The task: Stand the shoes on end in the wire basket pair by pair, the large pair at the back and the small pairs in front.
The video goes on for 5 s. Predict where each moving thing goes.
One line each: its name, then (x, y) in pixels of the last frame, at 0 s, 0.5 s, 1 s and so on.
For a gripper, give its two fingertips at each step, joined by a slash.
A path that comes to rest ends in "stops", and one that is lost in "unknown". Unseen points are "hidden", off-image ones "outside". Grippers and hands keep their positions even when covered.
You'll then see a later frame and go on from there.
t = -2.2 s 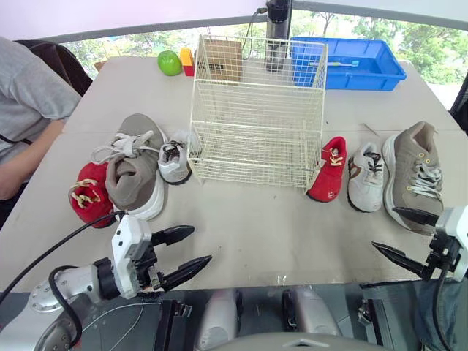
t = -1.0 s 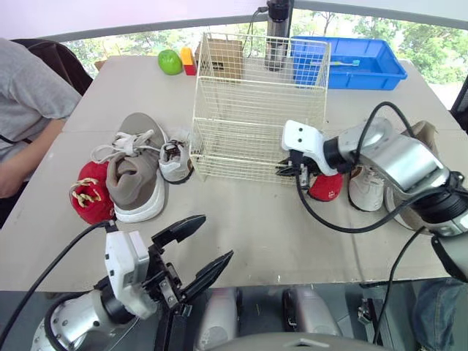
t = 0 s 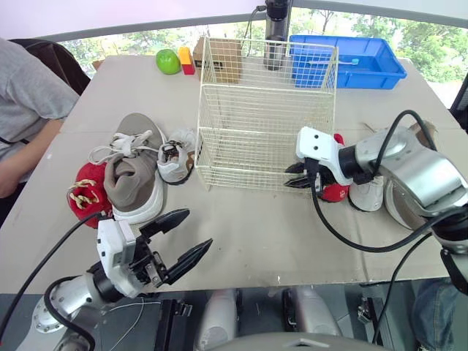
cream wire basket: (266, 116) (266, 116) (266, 116) (266, 116) (268, 115) (271, 111) stops
large grey sneaker: (136, 167) (136, 167) (137, 166) (128, 146) (166, 75) (295, 83) (316, 103) (294, 53) (286, 64) (288, 68) (283, 69)
large grey sneaker: (414, 178) (414, 178) (414, 178) (414, 178) (417, 178) (420, 178) stops
small white shoe: (177, 156) (177, 156) (177, 156) (181, 155) (185, 153) (183, 154) (183, 153) (186, 151) stops
small white shoe: (366, 178) (366, 178) (366, 178) (366, 178) (368, 177) (371, 177) (371, 177) (371, 177) (375, 177) (371, 175) (371, 175)
small red shoe: (94, 194) (94, 194) (94, 193) (97, 192) (97, 191) (94, 190) (91, 190) (96, 188) (100, 185) (97, 187) (97, 187)
left gripper: (189, 211)/(213, 239) (148, 202)/(180, 215) (93, 189)/(134, 183) (109, 167)/(123, 165) (128, 97)/(140, 103) (224, 84)/(238, 87) (251, 114)/(257, 100) (225, 108)/(230, 105) (261, 95)/(260, 90) (276, 95)/(271, 88) (283, 88)/(279, 83)
right gripper: (284, 171)/(284, 184) (268, 141)/(264, 191) (267, 152)/(263, 205) (266, 154)/(260, 208) (295, 86)/(281, 145) (335, 35)/(323, 87) (334, 73)/(333, 91) (325, 39)/(322, 34) (313, 60)/(309, 55) (316, 64)/(313, 60) (315, 66)/(312, 61)

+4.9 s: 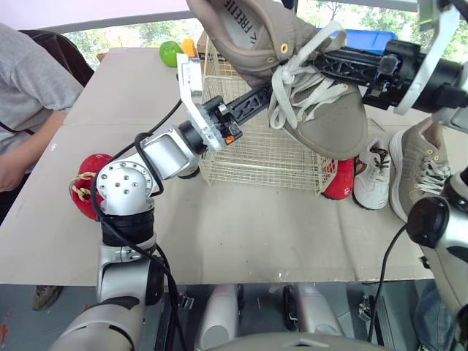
cream wire basket: (272, 112) (272, 112) (273, 112) (275, 112) (270, 112) (268, 113) (273, 112) (274, 112) (268, 112) (263, 115) (264, 116)
large grey sneaker: (284, 69) (282, 72) (256, 18) (252, 26) (252, 56) (258, 58) (269, 60) (271, 59) (259, 58) (241, 56) (239, 56)
left gripper: (284, 87)/(280, 82) (279, 90)/(276, 86) (242, 25)/(240, 22) (235, 14)/(235, 20) (230, 54)/(236, 64) (210, 40)/(231, 62) (216, 32)/(242, 53) (249, 35)/(272, 47) (240, 37)/(249, 39) (218, 32)/(223, 33) (234, 71)/(240, 78)
right gripper: (316, 66)/(313, 61) (312, 65)/(308, 61) (343, 82)/(314, 117) (356, 122)/(319, 157) (351, 136)/(314, 170) (352, 135)/(317, 166) (358, 132)/(324, 161) (356, 131)/(322, 165) (350, 137)/(316, 171) (335, 138)/(304, 171) (365, 140)/(332, 168)

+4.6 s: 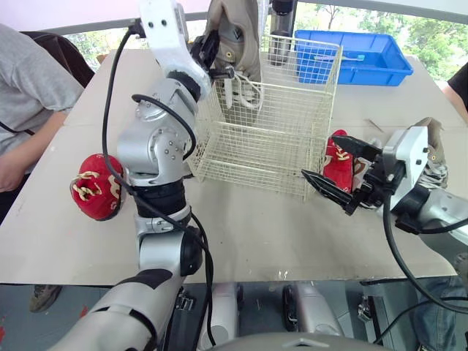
large grey sneaker: (237, 56) (239, 57) (241, 58) (237, 58) (231, 59) (227, 60) (225, 60) (223, 61) (224, 61) (226, 61) (222, 62)
large grey sneaker: (417, 176) (419, 177) (421, 178) (419, 177) (416, 176) (392, 142) (355, 87) (318, 32) (303, 46) (294, 62) (279, 69)
small red shoe: (97, 186) (102, 184) (106, 182) (103, 185) (99, 189) (96, 191) (95, 192) (93, 193) (94, 193) (95, 192) (92, 194)
left gripper: (214, 31)/(218, 32) (240, 81)/(245, 90) (265, 131)/(273, 148) (280, 157)/(288, 178) (293, 176)/(301, 202) (279, 173)/(288, 197) (247, 153)/(259, 174) (214, 134)/(230, 150) (202, 135)/(219, 150) (199, 139)/(216, 154) (198, 145)/(214, 159)
right gripper: (331, 137)/(301, 171) (373, 141)/(340, 167) (416, 145)/(378, 163) (425, 154)/(400, 167) (427, 165)/(418, 174) (405, 136)/(403, 144) (368, 81)/(364, 90) (331, 26)/(326, 36) (316, 54)/(309, 64) (319, 86)/(301, 92) (321, 77)/(289, 87)

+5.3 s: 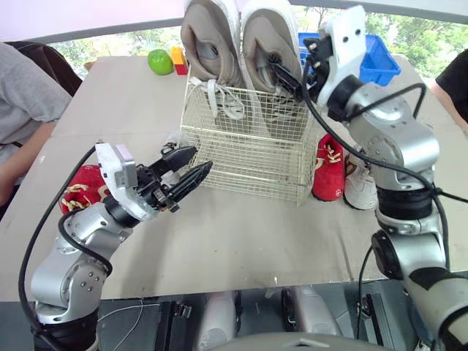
cream wire basket: (251, 123) (253, 122) (257, 121) (261, 121) stops
large grey sneaker: (216, 64) (218, 63) (222, 61) (227, 61) (231, 59) (233, 58) stops
large grey sneaker: (273, 69) (276, 69) (281, 69) (286, 68) (290, 67) (292, 66) (292, 63) stops
small white shoe: (176, 158) (176, 158) (180, 157) (186, 155) (206, 110) (234, 99) (277, 139) (291, 155) (291, 155) (277, 131) (263, 106)
small red shoe: (86, 197) (86, 197) (91, 195) (97, 192) (97, 192) (96, 192) (92, 192) (91, 192) (91, 192) (92, 190) (94, 189)
left gripper: (197, 148)/(213, 162) (167, 145)/(185, 154) (144, 168)/(164, 167) (181, 164)/(187, 165) (180, 135)/(187, 141) (194, 125)/(200, 129) (230, 145)/(235, 135) (241, 153)/(246, 141) (239, 156)/(245, 136) (252, 143)/(254, 129) (263, 128)/(261, 124)
right gripper: (306, 41)/(271, 63) (305, 62)/(273, 86) (301, 145)/(287, 196) (304, 154)/(290, 205) (296, 98)/(282, 159) (295, 78)/(285, 133) (304, 109)/(302, 137) (300, 129)/(297, 142) (296, 136)/(294, 146) (287, 124)/(284, 127) (282, 108)/(275, 109)

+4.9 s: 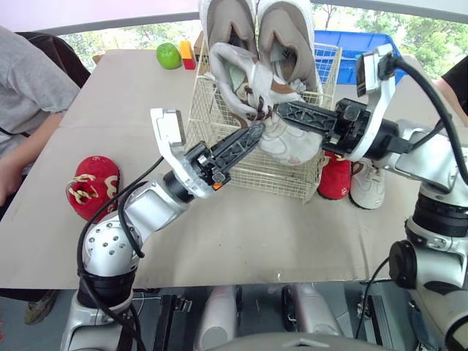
cream wire basket: (263, 118) (263, 118) (266, 118) (266, 118) (265, 118) (265, 118) (265, 118) (262, 120) (261, 120) (261, 120) (252, 120)
large grey sneaker: (230, 56) (230, 56) (238, 55) (238, 55) (236, 56) (236, 56) (236, 56) (232, 58) (231, 59) (231, 59) (219, 61)
large grey sneaker: (288, 64) (288, 64) (295, 64) (295, 65) (292, 65) (292, 65) (292, 65) (288, 66) (287, 67) (287, 67) (276, 67)
small white shoe: (263, 107) (263, 102) (237, 75) (231, 86) (236, 104) (240, 108) (240, 108) (237, 110) (237, 110) (237, 110) (226, 112)
small white shoe: (369, 175) (369, 175) (372, 177) (371, 176) (370, 175) (370, 175) (370, 175) (368, 175) (368, 174) (371, 176) (380, 48)
left gripper: (265, 129)/(263, 124) (254, 124)/(252, 127) (226, 89)/(226, 97) (217, 92)/(219, 101) (210, 101)/(215, 116) (197, 99)/(205, 123) (236, 130)/(241, 153) (262, 170)/(269, 200) (267, 178)/(274, 210) (265, 181)/(272, 212) (256, 165)/(265, 190)
right gripper: (278, 110)/(274, 108) (300, 103)/(279, 113) (330, 126)/(306, 151) (355, 147)/(328, 178) (362, 154)/(335, 184) (358, 152)/(333, 181) (388, 162)/(361, 178) (382, 162)/(375, 167) (378, 166)/(376, 169) (376, 167)/(375, 170) (404, 50)/(399, 57)

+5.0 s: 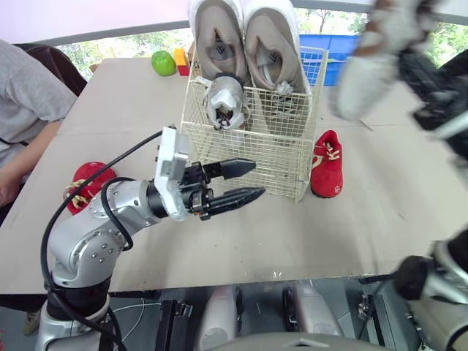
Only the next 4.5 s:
cream wire basket: (252, 120) (260, 121) (260, 121) (260, 121) (261, 121) (261, 121) (262, 121) (266, 119) (262, 119) (262, 119)
large grey sneaker: (219, 61) (230, 60) (230, 60) (230, 60) (231, 60) (232, 60) (234, 59) (238, 56) (228, 56) (228, 56)
large grey sneaker: (276, 67) (284, 67) (284, 67) (286, 68) (287, 68) (287, 69) (289, 68) (294, 66) (286, 64) (286, 64)
small white shoe: (226, 112) (235, 112) (235, 112) (236, 112) (237, 113) (238, 113) (239, 113) (242, 110) (235, 109) (235, 109)
small white shoe: (380, 48) (314, 84) (297, 114) (297, 118) (297, 122) (297, 124) (298, 124) (302, 122) (295, 121) (295, 121)
small red shoe: (91, 194) (97, 191) (97, 191) (97, 191) (98, 191) (99, 190) (101, 125) (235, 33) (329, 142) (324, 154)
small red shoe: (327, 165) (333, 167) (333, 167) (333, 167) (333, 167) (333, 167) (335, 168) (339, 170) (334, 168) (334, 168)
left gripper: (256, 165)/(265, 190) (208, 161)/(222, 183) (200, 162)/(216, 184) (146, 185)/(168, 195) (92, 209)/(120, 205) (73, 217)/(95, 209) (95, 146)/(101, 142) (197, 53)/(203, 56) (272, 136)/(278, 121) (271, 144)/(276, 130)
right gripper: (404, 50)/(399, 57) (337, 85)/(328, 91) (317, 122)/(301, 129) (304, 141)/(293, 165) (292, 159)/(284, 201) (286, 170)/(279, 222) (292, 143)/(282, 197) (329, 59)/(322, 124) (332, 96)/(322, 138) (331, 132)/(328, 148)

